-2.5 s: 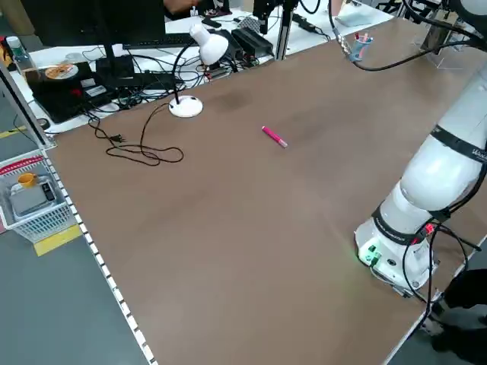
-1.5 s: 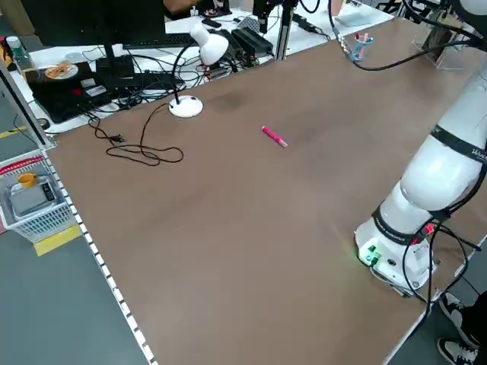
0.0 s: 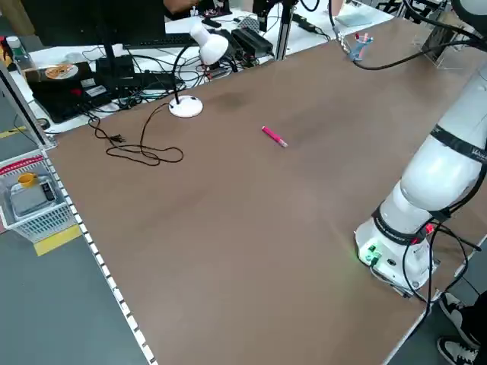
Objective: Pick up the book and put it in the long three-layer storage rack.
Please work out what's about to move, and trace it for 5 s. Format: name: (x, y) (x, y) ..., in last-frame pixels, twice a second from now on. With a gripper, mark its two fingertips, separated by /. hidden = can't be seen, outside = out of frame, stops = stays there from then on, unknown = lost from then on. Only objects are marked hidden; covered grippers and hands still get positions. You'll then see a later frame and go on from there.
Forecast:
black two-finger gripper: (263, 31)/(285, 24) (264, 26)/(287, 19) (265, 22)/(288, 15) (266, 20)/(289, 13) (267, 23)/(290, 16) stops

